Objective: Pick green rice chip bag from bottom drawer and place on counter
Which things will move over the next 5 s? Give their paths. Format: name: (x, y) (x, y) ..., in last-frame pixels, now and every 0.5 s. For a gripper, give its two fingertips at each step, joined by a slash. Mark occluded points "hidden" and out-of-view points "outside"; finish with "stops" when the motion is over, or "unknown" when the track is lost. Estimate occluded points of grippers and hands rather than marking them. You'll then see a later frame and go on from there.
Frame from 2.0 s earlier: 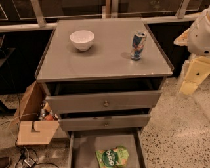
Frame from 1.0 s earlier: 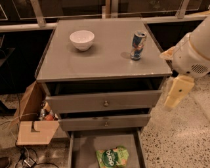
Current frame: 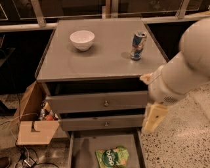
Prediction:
robot gripper: (140, 78)/(146, 132) (135, 89)/(141, 142) (130, 100)/(137, 151) (124, 111)/(130, 159) (117, 117)/(123, 163) (113, 120)/(119, 165) (112, 122)/(118, 166) (109, 128)/(116, 167) (109, 131)/(116, 167) (110, 133)/(117, 167) (113, 135)/(119, 167)

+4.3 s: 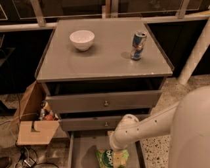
robot gripper: (109, 132)/(116, 167) (112, 134)/(118, 167) (115, 136)/(121, 167) (117, 138)/(122, 167) (117, 139)/(121, 167) (113, 141)/(118, 167) (110, 143)/(115, 167) (109, 146)/(115, 167) (109, 148)/(114, 167) (109, 150)/(113, 167) (110, 153)/(113, 167)

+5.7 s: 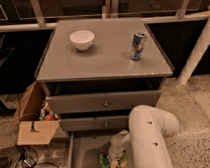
green rice chip bag: (113, 160) (113, 160) (115, 160) (117, 158) (119, 156) (120, 155) (122, 154) (121, 153) (119, 152) (117, 151) (114, 149)
robot gripper: (111, 160)/(113, 167) (111, 161)/(113, 167) (112, 160)/(114, 166) (114, 159)/(115, 165) (116, 158)/(118, 163) (117, 157)/(118, 162) (119, 157)/(120, 161) (118, 156)/(120, 161) (117, 155)/(119, 161) (115, 154)/(117, 160) (113, 152)/(116, 159)

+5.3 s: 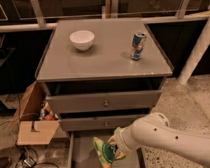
green rice chip bag: (112, 148) (110, 146) (105, 141) (101, 137) (97, 134) (95, 129) (90, 118) (87, 109) (87, 99) (84, 85) (84, 77)
robot gripper: (112, 151)/(115, 158) (110, 149)/(113, 156) (107, 143)/(110, 150) (103, 137)/(106, 144) (100, 134)/(103, 141) (98, 129)/(101, 136) (93, 118)/(97, 126) (90, 109)/(94, 116) (90, 99)/(94, 107) (87, 84)/(92, 92) (87, 76)/(92, 84)

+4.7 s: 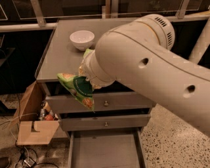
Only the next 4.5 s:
green rice chip bag: (83, 80) (84, 75) (86, 70) (88, 65) (89, 60) (90, 58) (89, 56) (89, 56) (89, 57) (86, 60)
robot gripper: (87, 79)/(92, 87) (87, 74)/(92, 82) (89, 69)/(93, 76) (90, 63)/(94, 69) (92, 58)/(95, 65) (93, 56)/(96, 62) (93, 54)/(96, 60) (92, 54)/(96, 60) (93, 55)/(96, 60) (82, 46)/(106, 66)

